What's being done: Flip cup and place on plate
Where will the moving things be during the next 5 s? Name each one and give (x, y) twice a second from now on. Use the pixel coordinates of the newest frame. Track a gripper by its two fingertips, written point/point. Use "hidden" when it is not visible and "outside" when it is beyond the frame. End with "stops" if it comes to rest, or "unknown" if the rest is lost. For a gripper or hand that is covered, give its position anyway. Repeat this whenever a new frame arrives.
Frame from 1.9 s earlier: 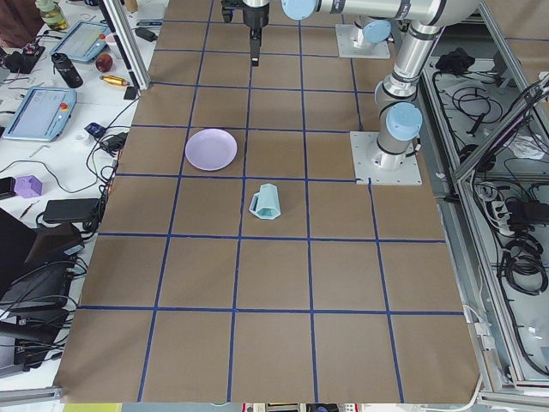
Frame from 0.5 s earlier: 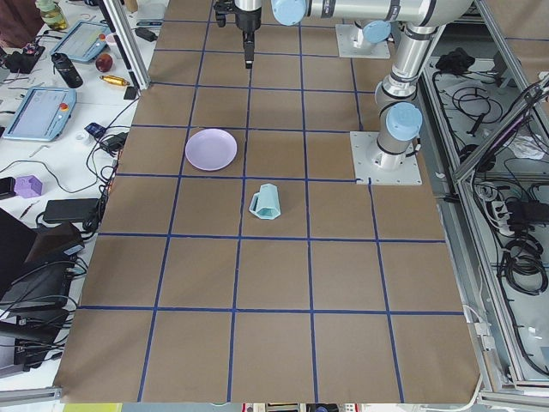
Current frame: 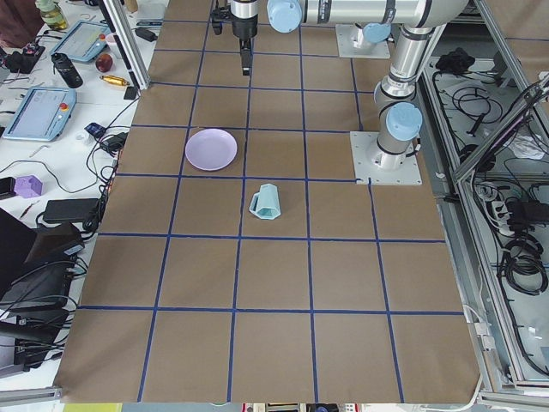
robot's left gripper: (246, 76)/(245, 59) (244, 104)/(243, 87) (249, 137)/(248, 116) (259, 169)/(258, 144) (262, 192)/(261, 165) (260, 207)/(260, 181) (261, 216)/(263, 191) (266, 212)/(267, 189) (266, 201)/(266, 188) (263, 185)/(263, 183) (251, 157)/(251, 156)

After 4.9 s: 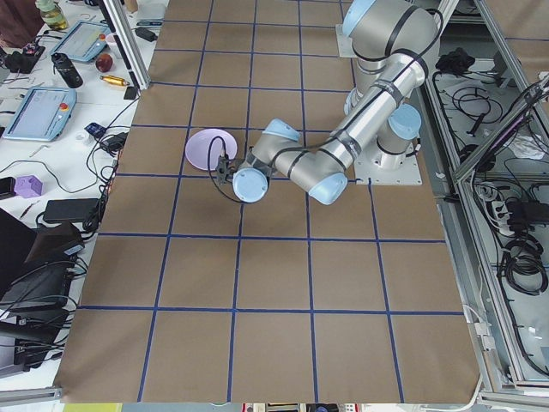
mint green faceted cup: hidden (231, 142) (222, 141) (213, 140) stops
robot's left gripper: (253, 164)/(253, 163) (236, 133)/(236, 132) (220, 120)/(221, 119) (216, 127)/(217, 127) (218, 135)/(219, 134) (218, 135)/(218, 134) (218, 134)/(218, 133) (217, 134)/(218, 132) (209, 127)/(221, 116) (221, 102)/(231, 86) (242, 74)/(244, 55)

